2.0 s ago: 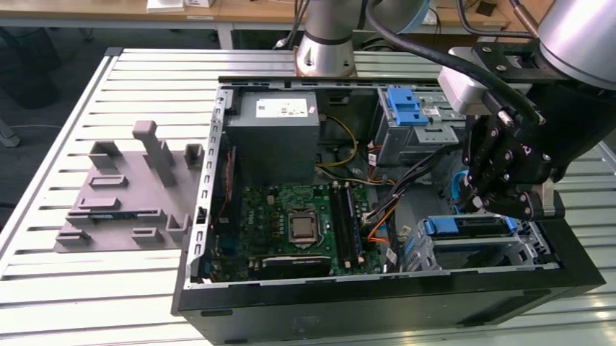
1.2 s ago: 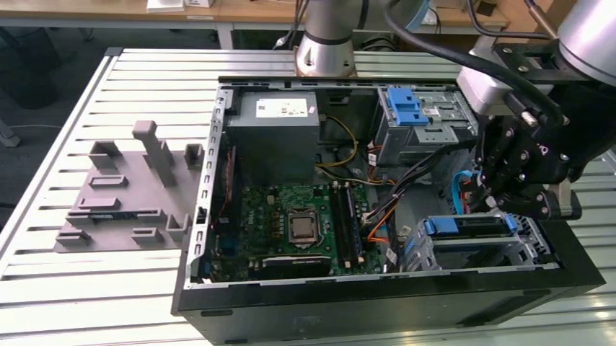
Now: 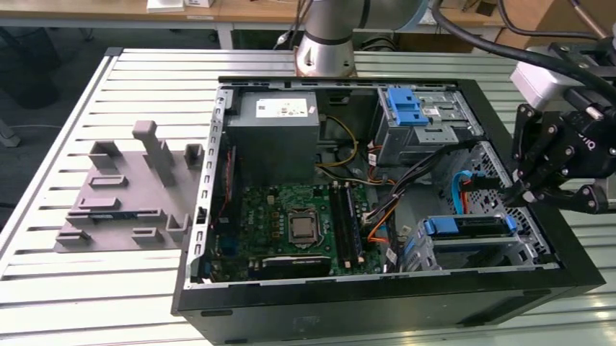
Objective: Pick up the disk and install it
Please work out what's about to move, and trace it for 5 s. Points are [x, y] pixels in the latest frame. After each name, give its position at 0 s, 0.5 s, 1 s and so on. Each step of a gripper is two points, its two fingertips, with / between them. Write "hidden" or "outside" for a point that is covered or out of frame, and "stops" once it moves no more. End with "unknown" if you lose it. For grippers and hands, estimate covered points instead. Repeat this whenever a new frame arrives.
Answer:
gripper: [513, 201]/[514, 201] [509, 190]/[509, 190] [506, 184]/[506, 185] [506, 184]/[506, 185] [500, 177]/[505, 187] [494, 172]/[499, 181] [491, 174]/[496, 183] [487, 172]/[494, 186] [485, 172]/[492, 186] [486, 176]/[490, 183] [489, 178]/[491, 182]

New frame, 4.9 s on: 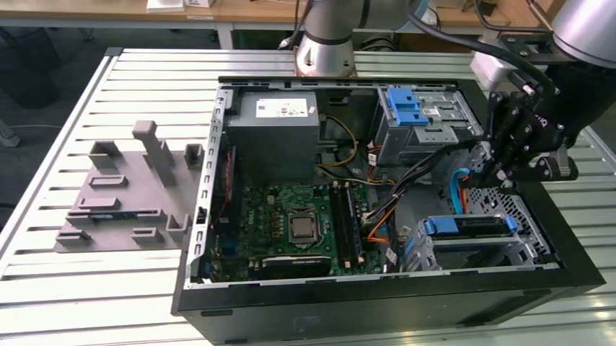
black power connector with red wires: [474, 189] [474, 190] [475, 192] [476, 196] [479, 202] [479, 204] [478, 205] stops
gripper: [488, 178]/[491, 182] [490, 179]/[492, 184] [491, 185]/[493, 190] [493, 193]/[496, 198] [497, 203]/[499, 207] [497, 204]/[499, 208] [494, 205]/[496, 210] [495, 211]/[497, 215] stops

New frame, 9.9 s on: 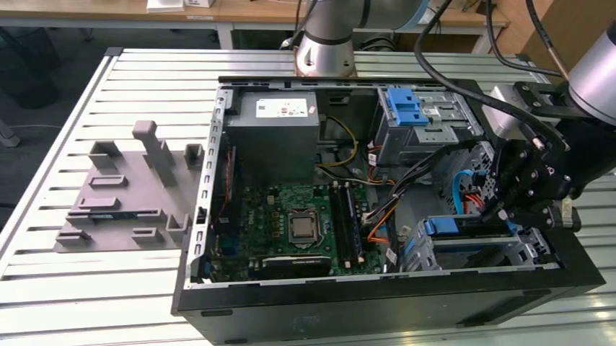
gripper: [490, 215]/[492, 219] [490, 212]/[494, 221] [492, 209]/[496, 219] [494, 207]/[498, 217] [496, 212]/[496, 212] [496, 212]/[496, 212] [496, 212]/[496, 212] [496, 212]/[496, 212] [489, 212]/[490, 213] [488, 211]/[488, 211] [480, 210]/[480, 210]

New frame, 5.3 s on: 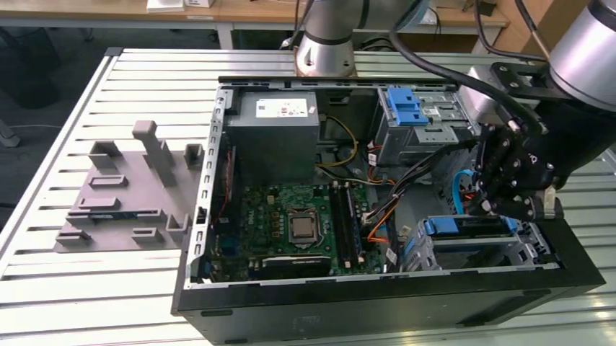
gripper: [476, 210]/[476, 211] [476, 207]/[476, 208] [480, 200]/[480, 201] [483, 195]/[483, 196] [485, 191]/[485, 191] [486, 187]/[486, 187] [485, 181]/[485, 181] [481, 173]/[481, 173] [480, 172]/[480, 173] stops

